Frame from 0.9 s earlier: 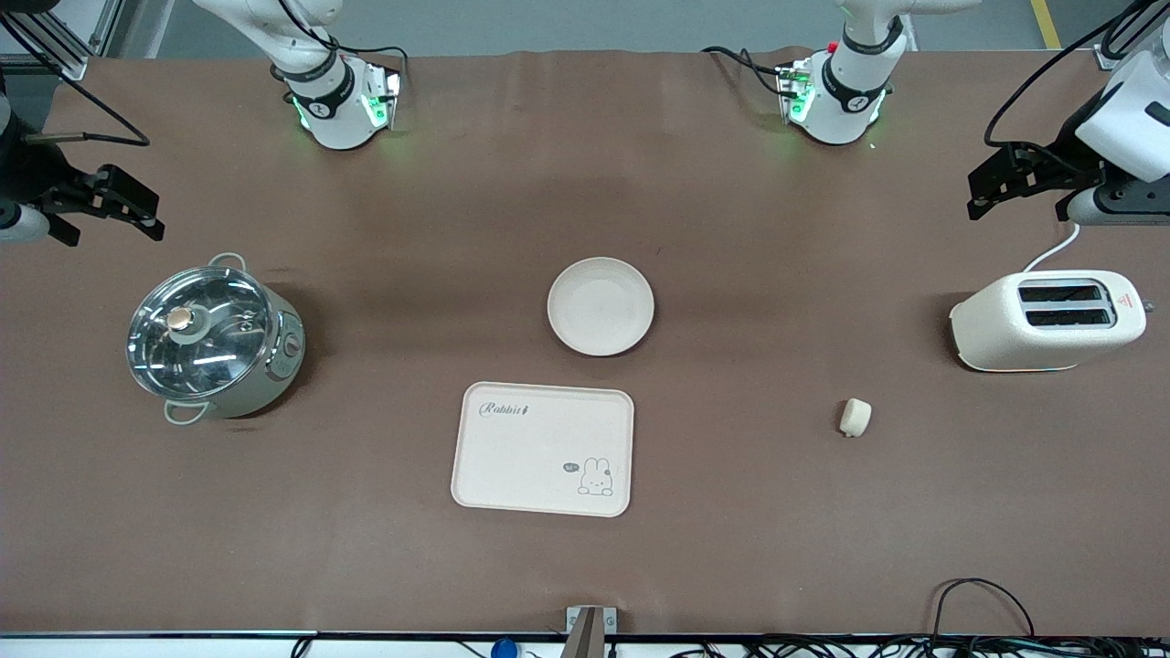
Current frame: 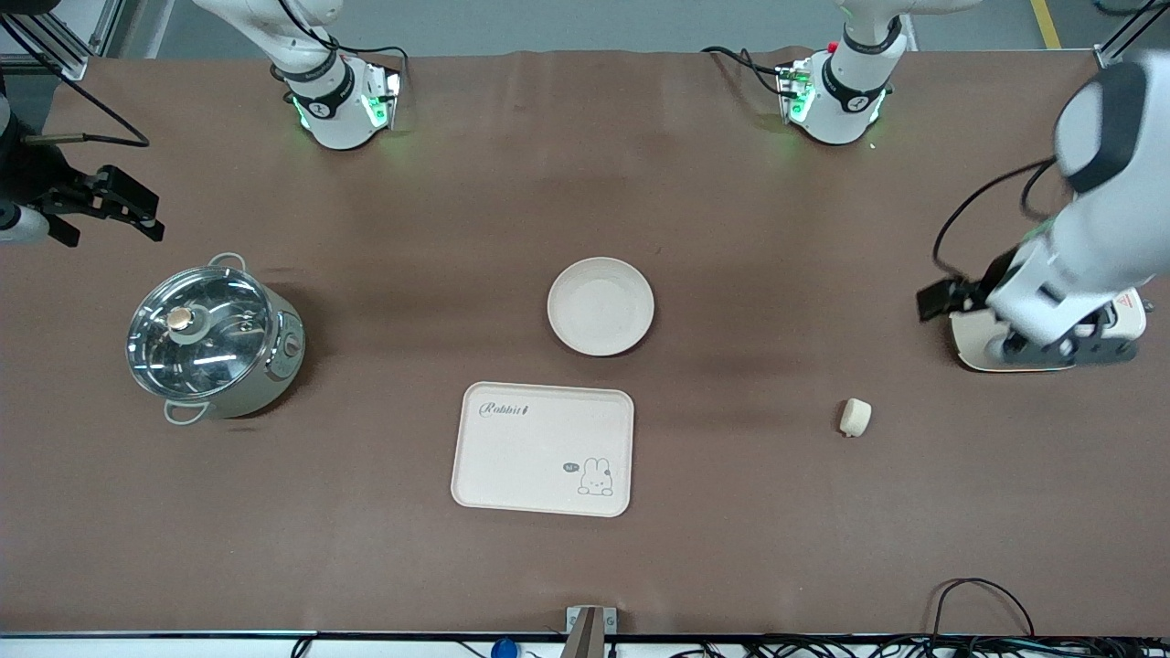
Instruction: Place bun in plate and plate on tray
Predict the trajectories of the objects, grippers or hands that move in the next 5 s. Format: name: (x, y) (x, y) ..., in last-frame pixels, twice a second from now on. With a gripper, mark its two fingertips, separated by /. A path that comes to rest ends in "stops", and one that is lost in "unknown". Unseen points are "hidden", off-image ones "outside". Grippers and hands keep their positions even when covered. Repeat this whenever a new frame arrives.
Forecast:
small white bun: (856, 419) (856, 419) (856, 419) (856, 419) (856, 419) hidden hidden hidden hidden hidden (629, 298)
robot's left gripper: (924, 315)/(993, 315) (861, 389)/(916, 388) (836, 412)/(878, 411) (834, 420)/(868, 419) (837, 424)/(854, 422) (733, 407)/(750, 404) (605, 346)/(622, 340) (591, 300)/(609, 292) (594, 307)/(622, 293) (580, 322)/(624, 301) (680, 339)/(738, 320)
robot's right gripper: (81, 240)/(158, 235) (81, 240)/(158, 235) (81, 240)/(159, 235) (81, 240)/(159, 235) (81, 240)/(159, 235) (81, 240)/(159, 235) (76, 240)/(154, 236) (144, 245)/(215, 231) (272, 299)/(329, 285) (388, 313)/(439, 309) (485, 319)/(531, 316)

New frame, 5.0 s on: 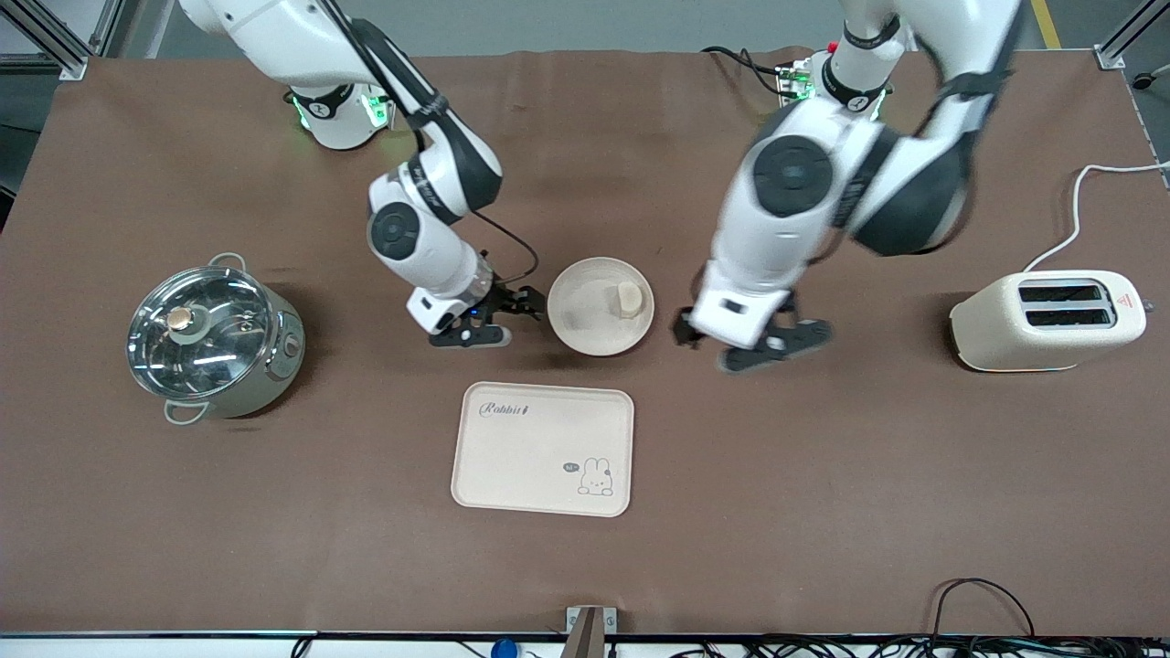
small white bun: (629, 298) (629, 298) (629, 298) (627, 317) (558, 408) (563, 421) (567, 432) stops
round cream plate: (600, 305) (600, 305) (600, 305) (598, 325) (521, 404) (528, 419) (533, 432) stops
robot's left gripper: (693, 342)/(752, 323) (906, 341)/(980, 329) (988, 288)/(1070, 285) (991, 244)/(1072, 243) (988, 242)/(1068, 242) stops
robot's right gripper: (490, 319)/(536, 316) (524, 322)/(554, 319) (541, 316)/(561, 314) (547, 327)/(550, 327) (468, 398)/(470, 398) (476, 417)/(479, 417) (448, 444)/(480, 447) (304, 452)/(358, 452) (156, 358)/(220, 364) (86, 252)/(157, 256) (72, 231)/(146, 231)

